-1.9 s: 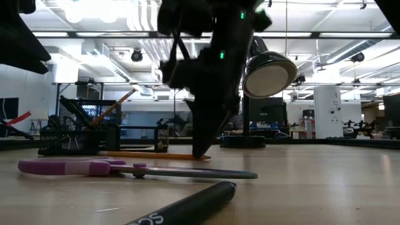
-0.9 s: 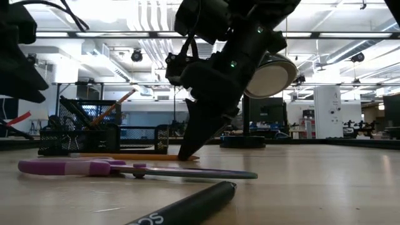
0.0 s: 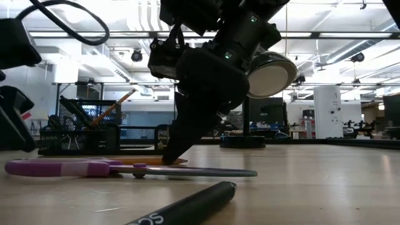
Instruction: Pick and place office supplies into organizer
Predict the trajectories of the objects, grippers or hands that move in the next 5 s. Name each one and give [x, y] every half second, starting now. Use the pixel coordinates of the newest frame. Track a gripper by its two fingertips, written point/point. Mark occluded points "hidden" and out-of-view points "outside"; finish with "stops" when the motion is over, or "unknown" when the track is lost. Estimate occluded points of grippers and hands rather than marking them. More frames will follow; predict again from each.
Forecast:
orange pencil: [107, 161] [107, 161] [108, 161] [108, 161] [108, 161] [108, 161] [109, 156] [110, 150] [117, 152] [123, 153] [121, 154]
robot's left gripper: [27, 158]/[16, 156] [32, 175]/[20, 178] [27, 179]/[14, 182] [27, 178]/[14, 182] [26, 175]/[13, 178] [35, 174]/[24, 177] [22, 192]/[20, 194] [27, 169]/[27, 169] [45, 140]/[44, 140] [51, 138]/[51, 138] [51, 137]/[51, 137]
robot's right gripper: [174, 178]/[174, 178] [173, 175]/[173, 175] [175, 139]/[175, 139] [187, 155]/[187, 154] [182, 167]/[182, 167] [185, 172]/[185, 172] [185, 172]/[185, 172] [180, 162]/[181, 161] [185, 152]/[185, 151] [176, 140]/[179, 137] [179, 155]/[180, 153]

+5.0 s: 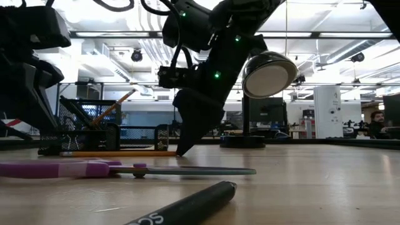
orange pencil: [121, 154] [121, 154] [120, 154] [118, 154] [117, 156] [117, 157] [117, 157] [147, 137] [147, 153] stops
robot's left gripper: [51, 137]/[51, 137] [53, 136]/[53, 136] [62, 116]/[62, 116] [62, 117]/[62, 117] [62, 118]/[62, 118] [62, 118]/[62, 118] [62, 119]/[62, 119] [63, 121]/[63, 121] [66, 131]/[66, 131] [98, 144]/[98, 144] [95, 158]/[94, 157]
robot's right gripper: [179, 155]/[180, 153] [174, 164]/[175, 163] [178, 178]/[178, 177] [181, 189]/[181, 189] [176, 168]/[178, 169] [192, 148]/[208, 153] [179, 143]/[179, 144] [176, 161]/[176, 161] [178, 157]/[178, 158] [188, 135]/[189, 135] [194, 143]/[198, 145]

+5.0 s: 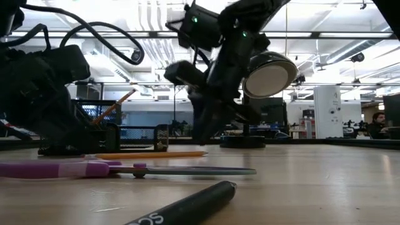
orange pencil: [146, 155] [139, 155] [136, 141] [136, 141] [135, 139] [132, 131] [115, 87] [97, 55] [75, 69] [75, 65] [73, 73]
robot's left gripper: [95, 158]/[94, 157] [93, 163]/[92, 163] [90, 165]/[90, 165] [92, 165]/[92, 165] [92, 157]/[92, 157] [91, 150]/[91, 150] [80, 86]/[80, 86] [51, 37]/[51, 37] [38, 63]/[38, 63] [33, 54]/[33, 54] [28, 63]/[28, 63]
robot's right gripper: [194, 143]/[198, 145] [192, 148]/[194, 150] [193, 154]/[195, 155] [192, 155]/[195, 157] [192, 156]/[195, 157] [197, 151]/[200, 152] [218, 118]/[220, 118] [215, 114]/[217, 114] [212, 111]/[214, 112] [213, 112]/[215, 113] [215, 114]/[217, 115]

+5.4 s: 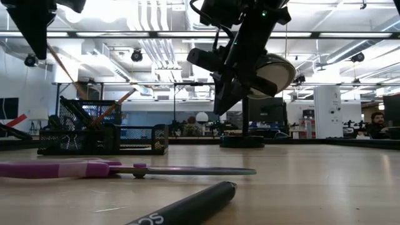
orange pencil: [71, 79] [75, 103] [75, 103] [75, 103] [75, 103] [75, 103] [75, 103] [76, 104] [78, 104] [80, 105] [81, 106]
purple-handled scissors: [122, 169] [122, 169] [122, 169] [122, 169] [123, 169] [125, 168] [130, 165] [125, 143] [113, 109] [101, 74] [95, 83]
robot's left gripper: [41, 64]/[41, 64] [43, 58]/[45, 57] [29, 34]/[9, 22] outside outside outside outside outside outside outside outside
robot's right gripper: [215, 115]/[218, 115] [218, 118]/[221, 119] [187, 105]/[187, 105] [79, 138]/[111, 138] [46, 160]/[85, 156] [61, 157]/[93, 152] [74, 193]/[86, 188] [91, 146]/[96, 145] [73, 15]/[77, 18] [99, 45]/[102, 46] [95, 68]/[98, 69]

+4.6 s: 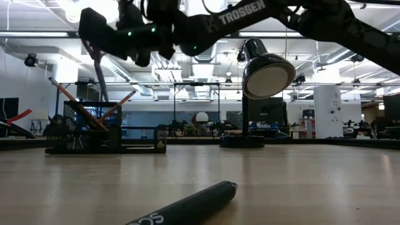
purple-handled scissors: [98, 67] [94, 87] [90, 103] stops
black pen with white lettering: [172, 214] [172, 214] [172, 214] [172, 214] [172, 214] [172, 214] hidden hidden hidden hidden [34, 169]
robot's left gripper: outside outside outside outside outside outside outside outside outside outside [1, 37]/[0, 28]
robot's right gripper: [96, 44]/[99, 46] [96, 73]/[99, 74] [80, 98]/[100, 104] [149, 37]/[151, 41] [266, 25]/[176, 36] [125, 147]/[32, 118] outside outside [69, 47]/[70, 47] [93, 59]/[93, 59] [121, 97]/[121, 98]

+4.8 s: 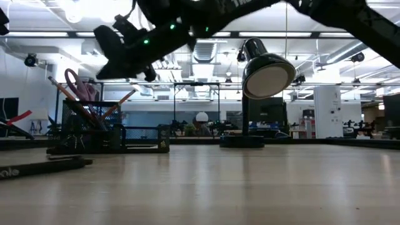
black pen with white lettering: [34, 169] [34, 170] [33, 172] [38, 156] [52, 115] [68, 81] [90, 82] [112, 82] [127, 85] [112, 100] [99, 117]
robot's left gripper: [1, 36]/[0, 27] [3, 43]/[3, 35] outside outside outside outside outside outside outside outside outside
robot's right gripper: [97, 76]/[97, 76] [125, 105]/[117, 103] [73, 166]/[63, 151] [97, 187]/[94, 183] [101, 161]/[101, 161] [101, 78]/[102, 78] [158, 75]/[158, 75] [153, 61]/[153, 61] [149, 75]/[148, 74] [132, 83]/[132, 82] [118, 84]/[114, 77]

